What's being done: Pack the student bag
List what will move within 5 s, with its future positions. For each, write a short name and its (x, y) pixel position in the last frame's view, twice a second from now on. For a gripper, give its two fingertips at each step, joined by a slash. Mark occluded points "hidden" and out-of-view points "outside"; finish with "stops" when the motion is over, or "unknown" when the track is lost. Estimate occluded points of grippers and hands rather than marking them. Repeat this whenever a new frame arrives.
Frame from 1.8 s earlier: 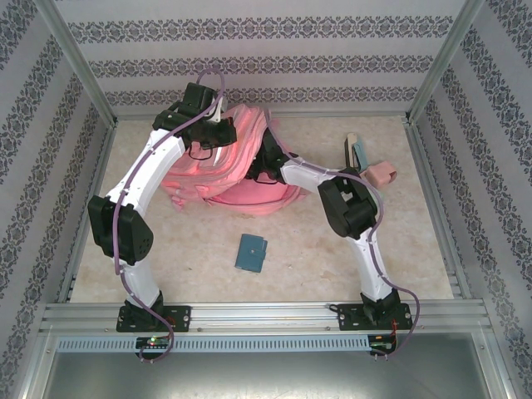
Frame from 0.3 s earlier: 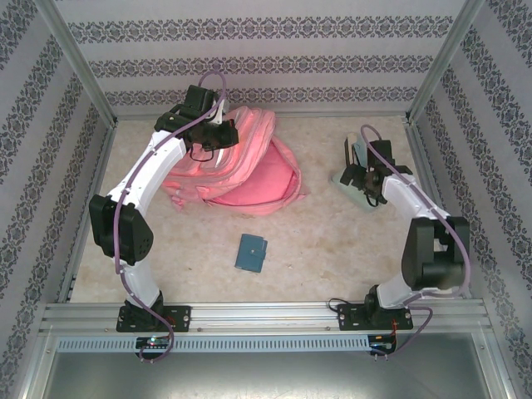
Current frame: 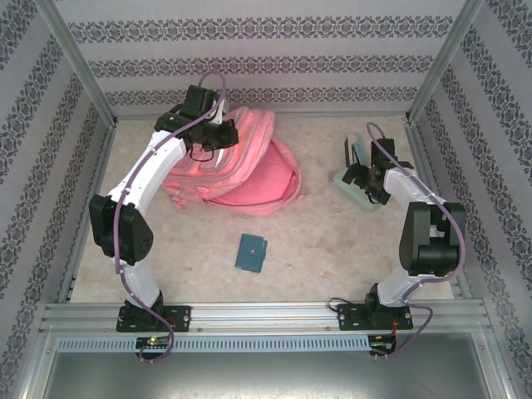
pale green pencil case: (357, 189) (344, 193) (334, 197) (328, 202) (325, 204) (316, 196) (302, 183) (288, 172) (274, 169) (263, 167) (263, 167)
robot's right gripper: (350, 180)/(375, 194) (325, 190)/(348, 205) (329, 191)/(355, 202) (317, 204)/(344, 211) (312, 210)/(340, 214) (314, 216)/(340, 218) (313, 211)/(333, 213) (272, 182)/(291, 186) (254, 170)/(271, 178) (249, 167)/(271, 178) (251, 166)/(271, 177)

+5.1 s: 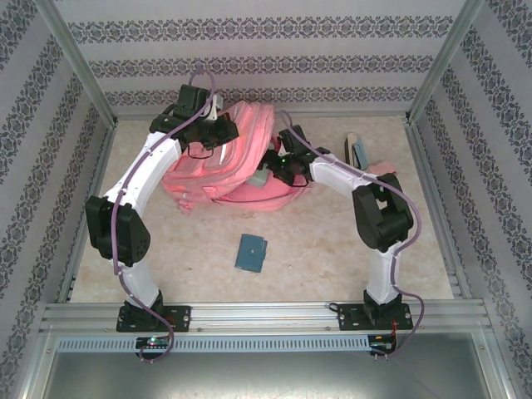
pale green pencil case: (263, 167) (263, 167) (249, 174) stops
light blue stapler: (356, 153) (356, 153) (356, 153) (356, 153) (356, 153) (356, 153) (356, 153) (356, 154) (355, 153) (354, 153) (314, 157)
robot's right gripper: (254, 164)/(274, 175) (270, 160)/(285, 169) (247, 166)/(257, 173) (272, 163)/(287, 170) (337, 161)/(348, 165) (347, 161)/(356, 164) (347, 159)/(356, 161) (349, 160)/(358, 162) (351, 161)/(354, 161) (345, 159)/(347, 160) (305, 165)/(308, 165)

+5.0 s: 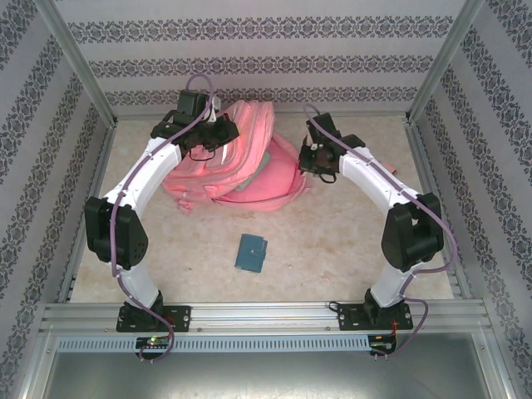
light blue stapler: (314, 157) (274, 172) (273, 167) (273, 164) stops
teal wallet: (251, 253) (251, 253) (251, 253) (251, 253) (251, 253) (258, 248) (284, 230) (285, 231) (280, 223) (283, 208) (291, 185)
robot's right gripper: (306, 164)/(309, 165) (268, 177)/(271, 179) (265, 170)/(268, 172) (260, 173)/(275, 177) (252, 234)/(268, 228) (253, 255)/(267, 246) (284, 233)/(303, 226) (285, 239)/(304, 240) (290, 233)/(294, 235) (291, 225)/(291, 225) (301, 187)/(302, 187)

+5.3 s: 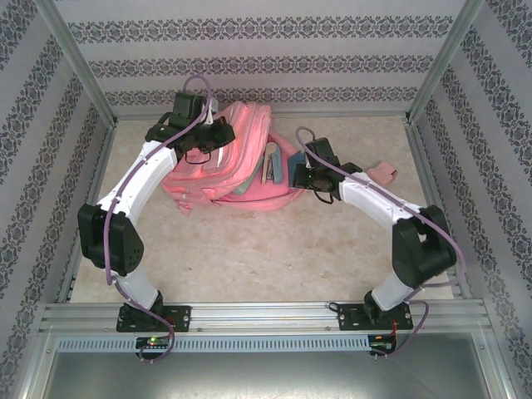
pale green pencil case: (249, 175) (245, 178) (241, 181) stops
light blue stapler: (273, 163) (264, 163) (258, 162) (258, 162) (258, 162) (258, 162) (258, 162) (258, 162) (258, 162) hidden hidden
teal wallet: (298, 169) (282, 168) (276, 170) (277, 170) (277, 170) (277, 170) (277, 170) (277, 170) (275, 169) (273, 168) (270, 168)
pink pencil sharpener: (380, 175) (380, 175) (380, 175) (380, 175) (380, 175) (380, 176) (376, 179) (347, 178) (295, 177) (264, 185) (261, 190)
robot's right gripper: (300, 177)/(301, 177) (280, 176)/(280, 176) (281, 179)/(294, 183) (328, 160)/(351, 169) (367, 166)/(390, 182) (376, 164)/(396, 182) (377, 172)/(390, 184) (350, 163)/(365, 174) (282, 165)/(299, 172) (254, 182)/(272, 185) (250, 182)/(276, 187)

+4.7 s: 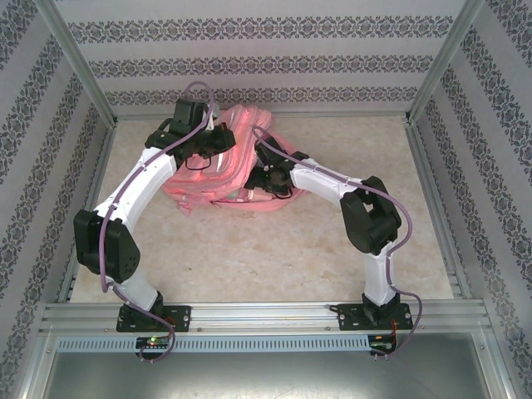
robot's left gripper: (234, 141)/(234, 141) (234, 141)/(234, 141) (234, 141)/(234, 141) (233, 141)/(234, 141) (225, 154)/(236, 149) (194, 192)/(206, 186) (191, 211)/(200, 203) (185, 206)/(192, 196) (191, 193)/(191, 192) stops
robot's right gripper: (250, 185)/(272, 189) (257, 173)/(283, 178) (260, 191)/(266, 192) (251, 189)/(259, 190) (296, 181)/(309, 186) (295, 186)/(308, 190) (280, 191)/(293, 194) (272, 203)/(286, 203) (240, 218)/(253, 211) (218, 223)/(227, 215) (206, 216)/(215, 209)

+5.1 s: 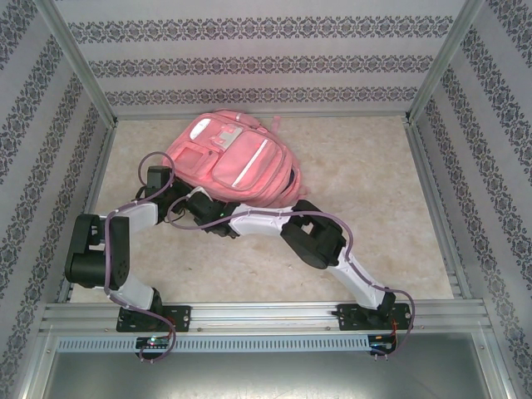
pink backpack: (234, 161) (234, 162) (234, 162) (223, 163) (221, 163) (221, 163) (218, 164) (204, 173) (190, 187) stops
robot's left gripper: (192, 191)/(192, 191) (191, 192)/(191, 191) (191, 194)/(191, 193) (173, 191)/(176, 186) (203, 200)/(210, 191) (240, 217)/(247, 206) (245, 204)/(245, 204) (194, 215)/(194, 214) (172, 239)/(178, 226) (215, 234)/(224, 217) (234, 217)/(242, 199)
robot's right gripper: (206, 215)/(215, 208) (214, 211)/(214, 211) (241, 219)/(242, 218) (271, 212)/(272, 211) (268, 213)/(269, 213) (268, 214)/(268, 214) (265, 215)/(266, 215) (272, 204)/(273, 204) (271, 207)/(271, 207) (265, 211)/(268, 210) (267, 215)/(269, 214)

